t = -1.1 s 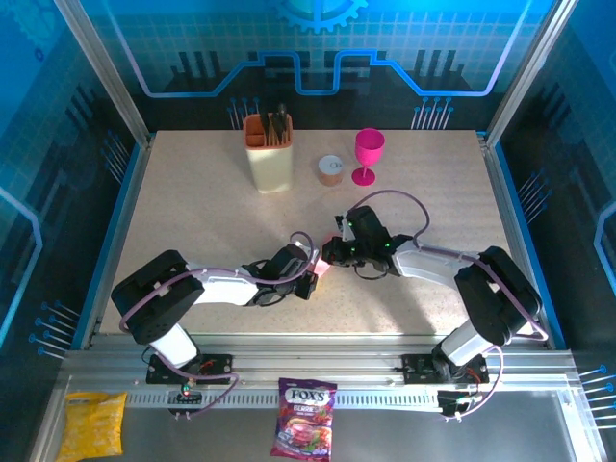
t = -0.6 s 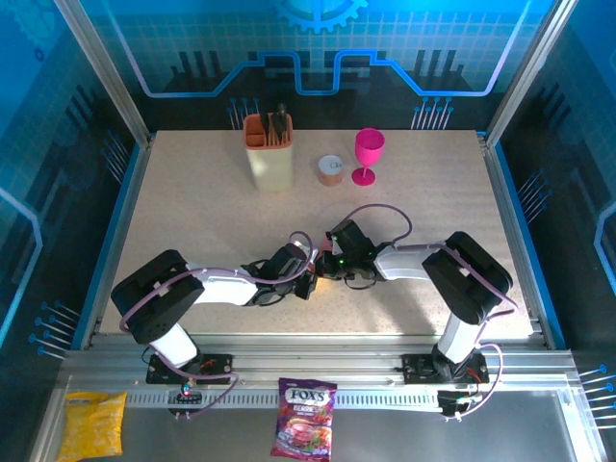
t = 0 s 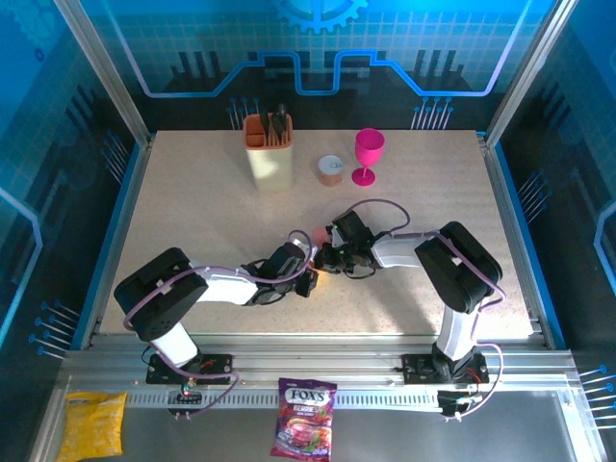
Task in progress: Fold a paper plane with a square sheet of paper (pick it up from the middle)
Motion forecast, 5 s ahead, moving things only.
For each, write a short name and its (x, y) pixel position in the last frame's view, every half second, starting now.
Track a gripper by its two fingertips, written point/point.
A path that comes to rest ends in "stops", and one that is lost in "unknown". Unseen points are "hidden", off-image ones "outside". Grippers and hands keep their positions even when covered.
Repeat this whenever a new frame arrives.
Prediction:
pink paper plane: (317, 252) (318, 251) (319, 251) (320, 250) (322, 261) (322, 263) (321, 264) (323, 264) (325, 267) (324, 271) (324, 272)
robot's left gripper: (314, 278)/(315, 279) (315, 278)/(315, 278) (316, 277)/(316, 277) (316, 277)/(316, 277) (306, 270)/(321, 273) (296, 244)/(310, 243) (299, 249)/(312, 249) (312, 251)/(325, 251) (323, 258)/(328, 259) (313, 257)/(325, 258) (322, 260)/(328, 261)
robot's right gripper: (317, 266)/(317, 266) (322, 252)/(323, 252) (330, 241)/(330, 241) (346, 225)/(346, 225) (364, 233)/(364, 233) (346, 268)/(347, 268) (340, 274)/(341, 274) stops

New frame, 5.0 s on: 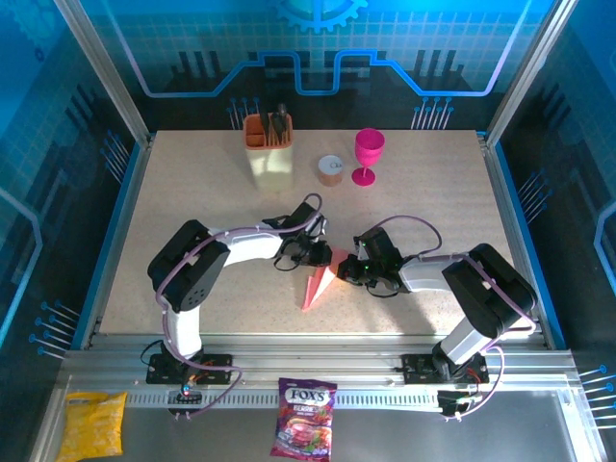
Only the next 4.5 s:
pink paper plane: (324, 272) (312, 270) (300, 267) stops
robot's left gripper: (322, 261)/(328, 261) (318, 255)/(318, 255) (295, 245)/(295, 245) (289, 250)/(302, 253) (288, 256)/(304, 259) (288, 257)/(306, 260) (289, 256)/(308, 259) (294, 249)/(313, 252) (291, 212)/(324, 218) (198, 203)/(237, 199)
robot's right gripper: (337, 275)/(338, 275) (337, 276)/(337, 276) (344, 281)/(345, 281) (352, 290)/(352, 290) (353, 290)/(353, 290) (351, 285)/(352, 285) (350, 285)/(351, 286) (348, 285)/(349, 285) (343, 276)/(360, 276) (413, 218)/(449, 229)

